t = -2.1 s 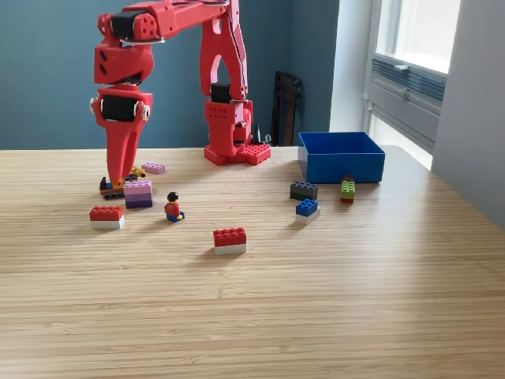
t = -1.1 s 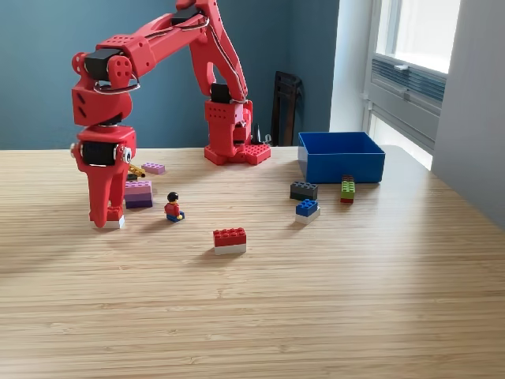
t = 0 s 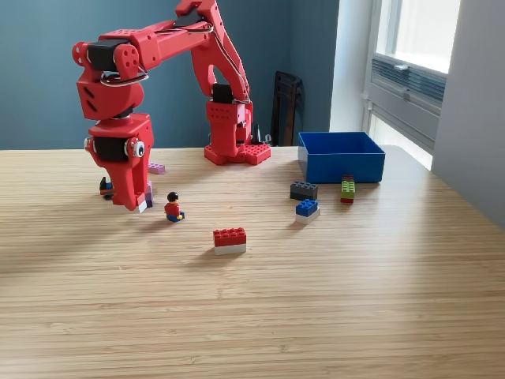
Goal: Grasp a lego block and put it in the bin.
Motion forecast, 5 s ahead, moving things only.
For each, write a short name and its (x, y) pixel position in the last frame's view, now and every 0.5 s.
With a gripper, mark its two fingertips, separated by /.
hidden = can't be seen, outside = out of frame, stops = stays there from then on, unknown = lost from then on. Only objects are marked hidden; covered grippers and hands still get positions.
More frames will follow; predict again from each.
red and white lego block: (130, 201) (195, 177) (269, 147) (324, 129) (331, 122) hidden hidden hidden hidden hidden hidden
lego minifigure: (174, 208) (187, 212) (209, 220) stops
gripper: (138, 205)/(134, 209) (191, 180)/(188, 184) (281, 148)/(283, 151) (329, 128)/(334, 130) (330, 123)/(336, 125) (331, 125)/(353, 132) (287, 132)/(295, 135) (276, 133)/(282, 137) (276, 133)/(282, 137) (276, 139)/(282, 144) (306, 149)/(316, 155)

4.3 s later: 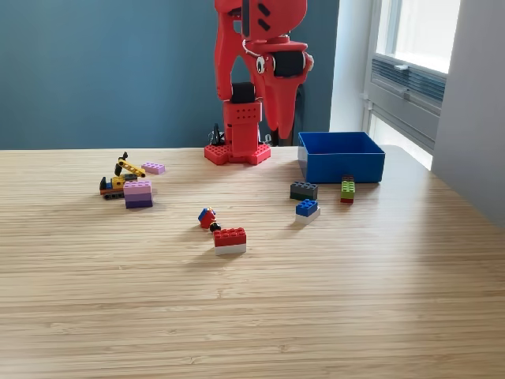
dark grey lego block: (304, 191) (304, 191) (304, 191) (304, 191) (304, 191) (304, 190) (312, 176) (327, 144) (350, 119) (357, 114) hidden
gripper: (276, 134)/(281, 139) (285, 151)/(295, 156) (324, 149)/(331, 156) (315, 162)/(315, 174) (313, 184)/(307, 196) (310, 194)/(307, 201) (310, 195)/(309, 198) (318, 152)/(321, 154) (348, 126)/(354, 126) (359, 117)/(365, 117) (342, 125)/(371, 130)

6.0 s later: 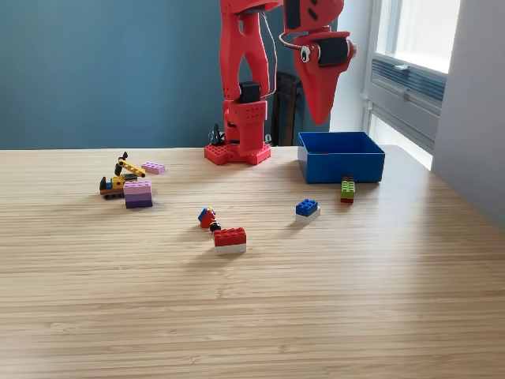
blue and white lego block: (308, 212) (308, 212) (308, 212) (308, 212) (308, 212) (308, 212) (308, 212) (309, 212) (313, 211) (321, 188) (331, 157)
gripper: (322, 125)/(322, 125) (320, 127)/(320, 127) (318, 133)/(318, 133) (276, 167)/(276, 167) (279, 170)/(309, 178) (286, 183)/(322, 191) (288, 207)/(320, 220) (298, 221)/(318, 230) (310, 220)/(314, 223) (328, 181)/(332, 183) (339, 142)/(343, 144)

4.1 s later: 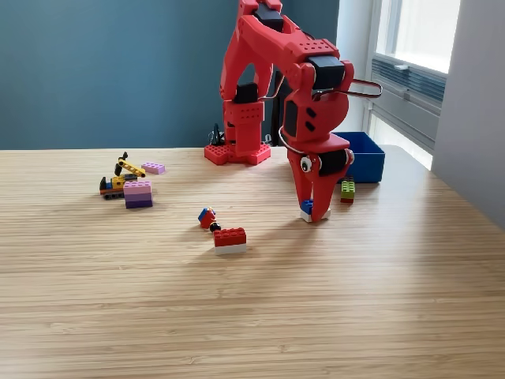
blue and white lego block: (314, 210) (324, 179) (334, 149) (343, 135) (351, 148) (354, 153) stops
gripper: (310, 217)/(314, 220) (334, 165)/(337, 167) (340, 140)/(345, 142) (339, 134)/(344, 136) (337, 131)/(356, 136) (330, 128)/(330, 128) (291, 148)/(291, 148) (289, 148)/(289, 148) (274, 165)/(274, 165) (221, 170)/(221, 170) (202, 165)/(202, 165)

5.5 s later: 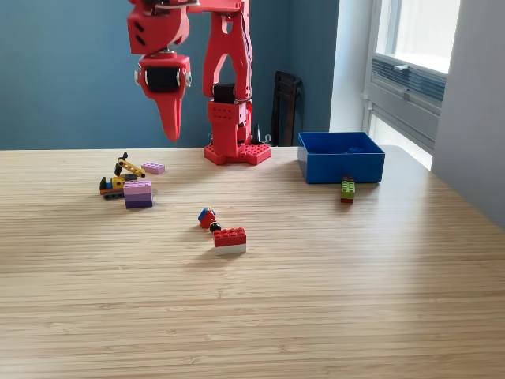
gripper: (176, 144)/(176, 144) (137, 124)/(137, 124) (118, 134)/(118, 134) (105, 142)/(105, 142) (117, 160)/(117, 160) (118, 160)/(118, 160) (121, 171)/(90, 164) (128, 174)/(90, 164) (136, 186)/(98, 176) (141, 193)/(111, 185) (138, 194)/(130, 191)

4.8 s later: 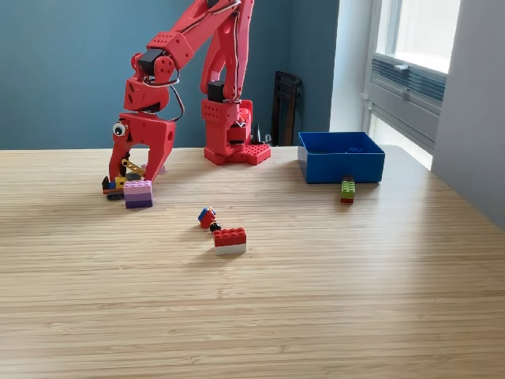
yellow lego crane truck: (124, 181) (120, 187) (115, 193) (112, 196) (110, 198) (109, 199) (109, 199) (112, 199) (116, 197) stops
purple lego block stack: (138, 194) (140, 195) (141, 196) (142, 196) (143, 197) (143, 197) (145, 197) (150, 197) (156, 196) (163, 195) (163, 195)
gripper: (138, 195)/(118, 189) (136, 193)/(134, 192) (139, 199)/(110, 193) (139, 198)/(100, 193) (129, 193)/(89, 187) (117, 169)/(71, 160) (124, 189)/(81, 183) (126, 205)/(96, 203) (125, 203)/(123, 202) (126, 202)/(121, 201) (136, 203)/(111, 204)

